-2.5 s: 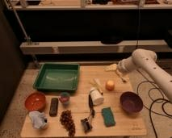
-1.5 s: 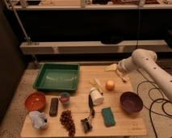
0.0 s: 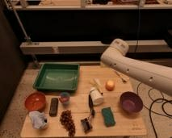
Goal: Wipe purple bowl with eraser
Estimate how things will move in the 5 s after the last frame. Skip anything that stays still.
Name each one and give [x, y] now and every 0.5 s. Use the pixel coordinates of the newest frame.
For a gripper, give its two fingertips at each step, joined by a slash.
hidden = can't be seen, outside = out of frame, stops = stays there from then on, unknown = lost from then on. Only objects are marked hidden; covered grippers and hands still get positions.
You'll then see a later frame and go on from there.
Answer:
robot's right gripper: [122, 65]/[102, 66] [119, 66]/[100, 68] [114, 74]/[94, 79] [114, 74]/[94, 79] [113, 74]/[94, 80] [111, 74]/[93, 81] [108, 78]/[90, 84] [100, 81]/[82, 88] [92, 83]/[73, 91] [85, 84]/[66, 94] [85, 84]/[66, 94]

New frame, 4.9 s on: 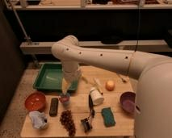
robot's right gripper: [85, 84]/[66, 93] [81, 86]/[61, 96] [64, 93]/[43, 103] [51, 100]/[27, 112] [53, 100]/[29, 109] [55, 101]/[32, 107] [55, 103]/[32, 106] [55, 103]/[32, 106] [55, 104]/[32, 107] [57, 109]/[36, 109] [58, 110]/[37, 109]

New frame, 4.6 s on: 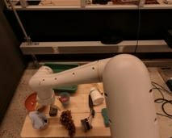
robot's right gripper: [58, 109]/[36, 109] [58, 110]/[37, 109] [59, 111]/[38, 110] [60, 111]/[40, 110] [60, 111]/[40, 110] [61, 110]/[42, 110] [61, 110]/[41, 110] [60, 110]/[41, 110] [59, 109]/[40, 111] [58, 111]/[44, 112] [52, 112]/[49, 112]

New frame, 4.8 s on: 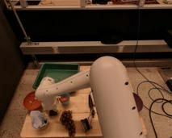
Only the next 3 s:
dark rectangular eraser: [54, 107] [52, 104] [55, 90] [62, 79] [83, 81] [104, 87] [120, 93]
robot's right gripper: [54, 112]/[47, 112] [51, 109]/[49, 109] [49, 97]/[48, 97] [59, 84]/[57, 84] [79, 86]/[78, 86] [100, 92]/[98, 91] [114, 97]/[113, 96]

